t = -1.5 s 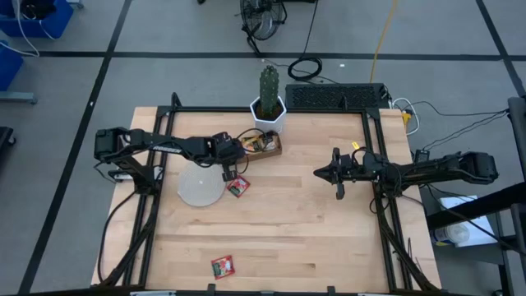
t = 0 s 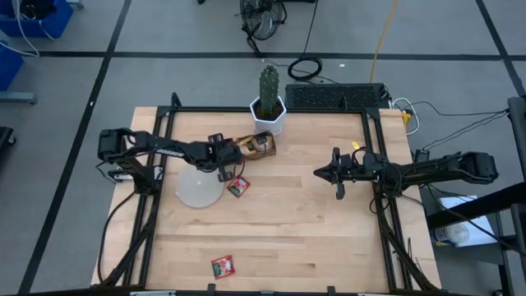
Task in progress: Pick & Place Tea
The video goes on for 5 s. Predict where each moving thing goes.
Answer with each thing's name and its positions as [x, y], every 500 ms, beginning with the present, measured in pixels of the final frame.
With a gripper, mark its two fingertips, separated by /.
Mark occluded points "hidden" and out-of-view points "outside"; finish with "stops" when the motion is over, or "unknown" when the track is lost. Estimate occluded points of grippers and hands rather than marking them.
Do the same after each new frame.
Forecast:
red tea packet: [238, 187] [238, 187] [238, 187] [238, 187] hidden hidden hidden hidden hidden [220, 149] [225, 149]
robot's left gripper: [227, 157]/[227, 157] [225, 150]/[225, 150] [227, 152]/[227, 152] [242, 180]/[243, 185] [236, 178]/[245, 194] [238, 183]/[246, 197] [243, 190]/[244, 192] [232, 151]/[233, 153] [218, 145]/[219, 145] [224, 141]/[225, 142] [231, 142]/[232, 143]

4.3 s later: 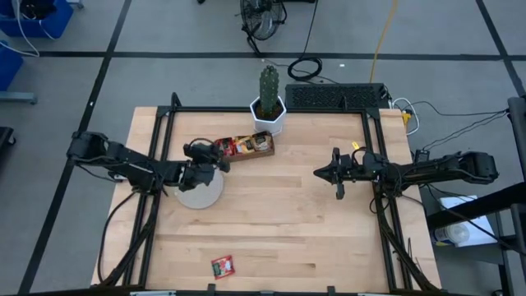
robot's left gripper: [219, 142]/[221, 143] [228, 142]/[230, 143] [229, 141]/[231, 142] [226, 142]/[231, 145] [227, 140]/[237, 146] [242, 150]/[245, 155] [226, 156]/[226, 156] [226, 153]/[226, 153] [222, 150]/[222, 150] [220, 151]/[220, 151] [224, 153]/[224, 153]

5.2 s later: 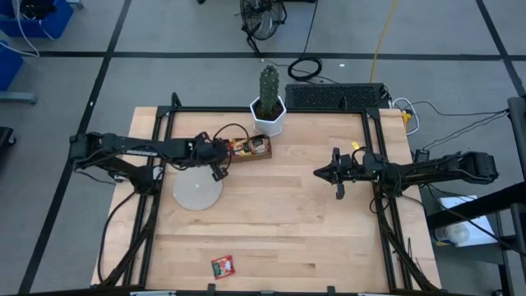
red tea packet: [223, 266] [223, 266] hidden hidden hidden hidden hidden [228, 274] hidden [211, 214] [210, 216]
robot's left gripper: [224, 155]/[224, 155] [243, 230]/[240, 240] [225, 253]/[225, 266] [226, 254]/[225, 270] [234, 269]/[233, 283] [235, 269]/[234, 276] [221, 243]/[221, 243] [224, 276]/[224, 276] [223, 280]/[223, 280] [199, 235]/[199, 235] [224, 212]/[224, 213]

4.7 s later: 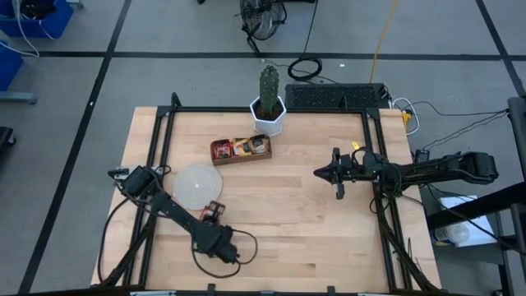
red tea packet: [211, 214] [209, 217] [209, 218] [218, 211] [224, 208] hidden hidden [224, 207] hidden hidden hidden
robot's left gripper: [207, 220]/[206, 220] [211, 208]/[211, 208] [196, 230]/[196, 230] [230, 222]/[230, 222] [215, 211]/[215, 211] [240, 214]/[239, 214] [222, 206]/[222, 206] [219, 217]/[219, 217] [260, 183]/[260, 184] [234, 186]/[236, 197] [234, 179]/[237, 197]

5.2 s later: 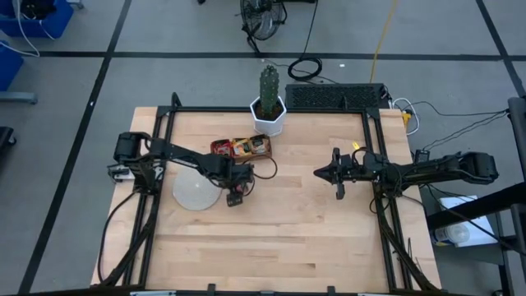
robot's left gripper: [233, 181]/[237, 195] [235, 186]/[235, 187] [226, 157]/[228, 157] [222, 151]/[223, 151] [219, 149]/[227, 152] [217, 148]/[228, 152] [216, 145]/[229, 149] [219, 139]/[232, 145] [219, 140]/[232, 145] [226, 140]/[235, 145] [244, 155]/[245, 156]

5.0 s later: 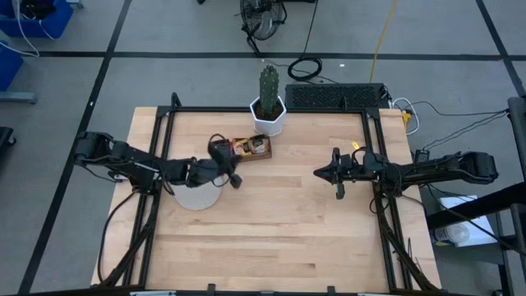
robot's left gripper: [244, 155]/[245, 156] [222, 171]/[222, 171] [206, 175]/[206, 175] [209, 177]/[209, 179] stops
robot's right gripper: [313, 173]/[313, 173] [313, 173]/[313, 173] [313, 173]/[313, 173] [313, 173]/[313, 173] [313, 173]/[313, 173] [317, 173]/[317, 173] [331, 176]/[331, 176] stops

